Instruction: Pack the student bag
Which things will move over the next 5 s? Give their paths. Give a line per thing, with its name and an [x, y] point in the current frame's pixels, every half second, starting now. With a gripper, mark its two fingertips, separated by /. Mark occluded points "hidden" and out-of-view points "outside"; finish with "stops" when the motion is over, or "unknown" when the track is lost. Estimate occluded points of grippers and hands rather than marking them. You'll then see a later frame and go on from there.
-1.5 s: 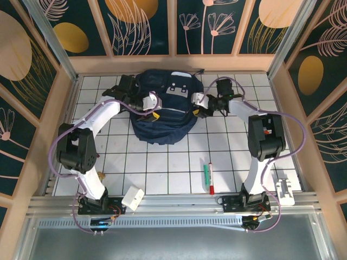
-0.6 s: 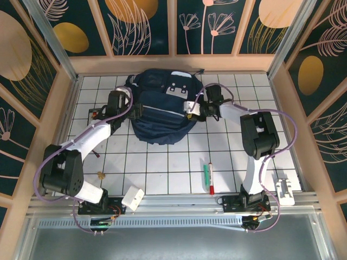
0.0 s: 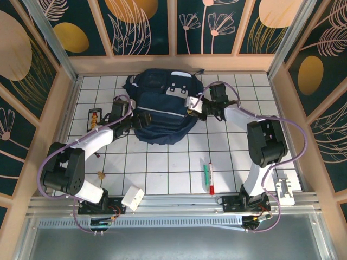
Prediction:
robot's left gripper: [135, 121]/[147, 118] [146, 113]/[155, 123] [161, 111]/[161, 122] [158, 113]/[158, 122] [159, 116]/[159, 116] [158, 112]/[158, 112] [158, 112]/[158, 112] [158, 111]/[158, 111] [157, 111]/[157, 111] [154, 112]/[154, 112] [153, 111]/[153, 111]
robot's right gripper: [188, 111]/[188, 111] [194, 109]/[197, 102] [203, 96]/[209, 100] [203, 100]/[210, 104] [194, 112]/[199, 107] [191, 116]/[193, 109] [188, 113]/[189, 106] [187, 113]/[187, 113] [183, 119]/[183, 119] [172, 124]/[172, 124] [165, 121]/[165, 120]

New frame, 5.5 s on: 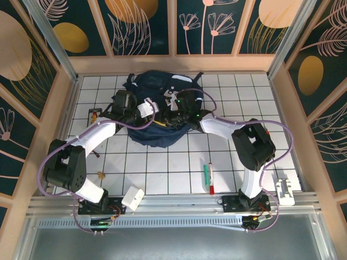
robot's left gripper: [153, 113]/[153, 113] [161, 116]/[161, 116] [162, 117]/[162, 117] [163, 117]/[163, 117] [164, 116]/[164, 116] [164, 115]/[164, 116] [163, 118]/[165, 126] [160, 116]/[165, 122] [165, 119]/[167, 120] [167, 120]/[167, 120] [160, 118]/[164, 125]
robot's right gripper: [152, 120]/[155, 121] [172, 122]/[175, 117] [176, 117]/[177, 110] [176, 115]/[177, 108] [179, 115]/[178, 105] [177, 111]/[177, 111] [175, 111]/[175, 110] [174, 111]/[174, 110] [171, 115]/[171, 114] stops

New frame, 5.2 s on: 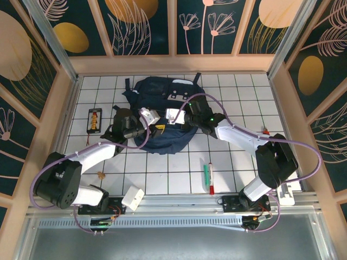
navy blue backpack: [166, 114] [166, 114] [166, 114] [166, 114] [167, 115] [170, 119] [168, 124] [167, 123] stops
robot's left gripper: [159, 118]/[163, 125] [158, 117]/[163, 125] [161, 119]/[164, 125] [164, 122]/[165, 124] [155, 118]/[155, 118] [126, 111]/[126, 111] [132, 104]/[137, 108] [138, 128]/[143, 126] [139, 131]/[145, 127] stops
robot's right gripper: [173, 117]/[173, 116] [173, 117]/[173, 116] [174, 118]/[174, 117] [174, 118]/[174, 117] [175, 114]/[175, 113] [178, 122]/[178, 121] [177, 120]/[177, 117] [163, 130]/[163, 121] [159, 122]/[159, 121] stops

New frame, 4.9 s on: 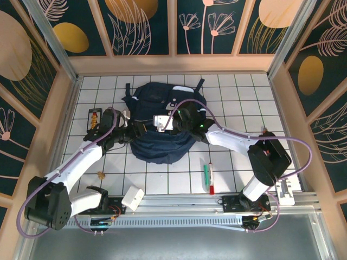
navy blue backpack: [165, 122] [166, 123] [166, 124] [166, 125] [169, 126] [171, 123] [167, 123] [164, 124] [165, 124] [171, 123] [173, 124]
robot's left gripper: [140, 133]/[145, 130] [142, 131]/[144, 130] [136, 124]/[137, 124] [134, 124]/[134, 124] [138, 120]/[138, 120] [140, 112]/[140, 112] [135, 114]/[135, 114] [135, 111]/[135, 111] [134, 114]/[134, 114] [142, 110]/[142, 110] [136, 106]/[142, 117]
robot's right gripper: [159, 121]/[159, 120] [160, 122]/[160, 121] [160, 121]/[160, 120] [169, 121]/[169, 120] [171, 123]/[171, 122] [171, 126]/[170, 122] [154, 122]/[156, 111] [164, 119]/[165, 112] [147, 119]/[147, 118] [159, 117]/[159, 116] [159, 120]/[159, 119]

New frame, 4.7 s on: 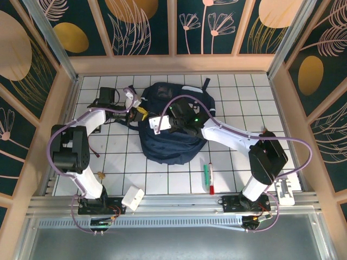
red-capped white marker: [211, 179] [211, 179] [211, 179] [211, 179] [211, 179] [211, 179] [211, 179] [211, 179] [213, 179] [213, 178] [196, 137]
robot's left gripper: [146, 114]/[146, 114] [131, 99]/[138, 115] [147, 109]/[150, 125] [156, 112]/[156, 112] [152, 97]/[152, 97] [153, 102]/[153, 102] [153, 104]/[153, 104] stops
robot's right gripper: [161, 119]/[160, 118] [159, 120]/[159, 111] [158, 119]/[160, 110] [160, 119]/[169, 103] [189, 138]/[202, 143] [202, 172]/[217, 175] [205, 173]/[214, 175] [207, 163]/[216, 166] [211, 172]/[217, 175] [214, 174]/[216, 175] [194, 133]/[196, 134]

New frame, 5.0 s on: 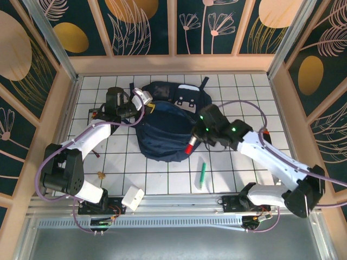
red-capped white marker: [196, 136] [179, 124] [174, 121] [173, 120] [172, 120] [172, 120] [170, 117] [170, 117] [170, 118] [170, 119] hidden
green marker: [203, 175] [203, 175] [203, 175] [203, 175] [196, 162] [179, 130] [172, 125] [168, 123] [168, 123] [168, 123] hidden
robot's left gripper: [153, 105]/[153, 105] [154, 105]/[154, 106] [158, 108]/[158, 108] [153, 103]/[153, 103] [153, 104]/[153, 104] [153, 104]/[153, 104] [150, 104]/[150, 104] [150, 105]/[150, 105] [152, 110]/[152, 110] [153, 112]/[153, 112] [173, 112]/[173, 113]
robot's right gripper: [195, 134]/[197, 135] [177, 120]/[177, 123] [191, 126]/[199, 140] [202, 166]/[209, 170] [205, 173]/[206, 173] [185, 126]/[185, 126] [175, 116]/[177, 129] [174, 123]/[184, 132] [166, 114]/[176, 100] [180, 101]/[180, 101] [187, 91]/[189, 88]

